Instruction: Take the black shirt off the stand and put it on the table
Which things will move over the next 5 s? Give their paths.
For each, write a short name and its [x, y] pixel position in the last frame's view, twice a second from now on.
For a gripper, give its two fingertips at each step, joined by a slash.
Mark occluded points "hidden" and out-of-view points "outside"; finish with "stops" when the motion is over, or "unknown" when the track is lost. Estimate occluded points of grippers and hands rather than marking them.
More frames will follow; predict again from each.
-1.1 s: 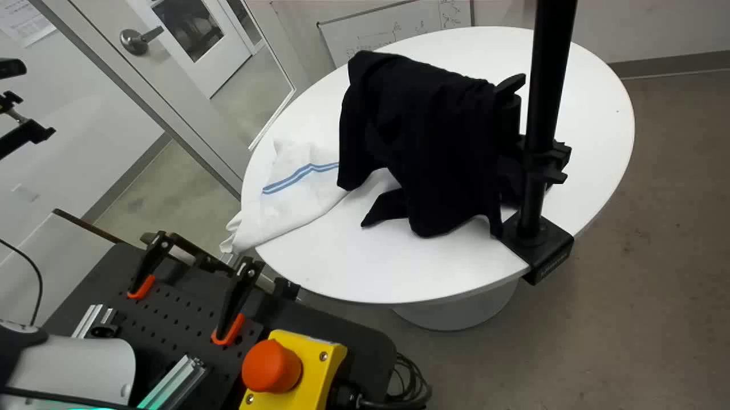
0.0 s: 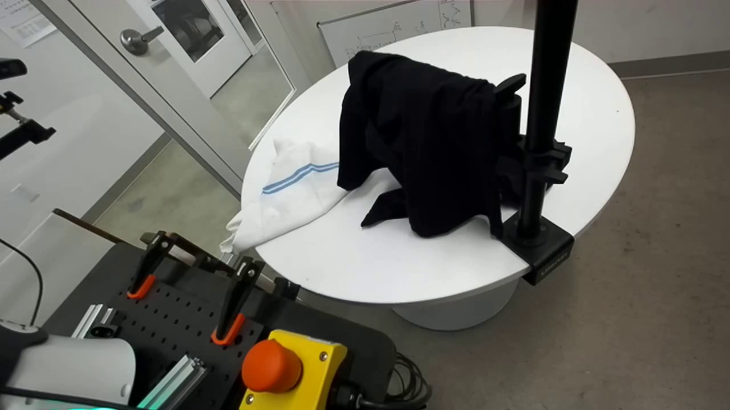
black robot gripper: outside outside outside outside outside outside [382, 45]/[383, 6] [386, 63]/[390, 25] [382, 82]/[393, 45] [383, 78]/[388, 66] [383, 76]/[386, 71]

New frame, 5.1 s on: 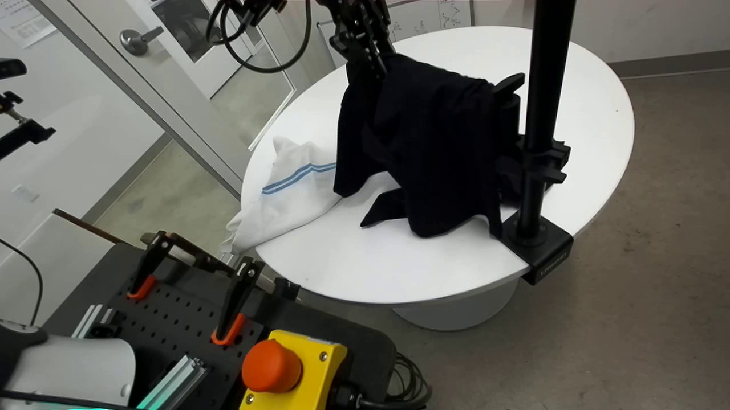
black shirt: [423, 142] [423, 141] [421, 136] [416, 119] [392, 87] [361, 52] [343, 42] [326, 33] [321, 44] [338, 87] [355, 130]
black robot gripper: [383, 76]/[386, 71] [382, 68]/[384, 63] [378, 48]/[380, 42] [370, 22]/[372, 16] outside outside outside outside outside outside outside

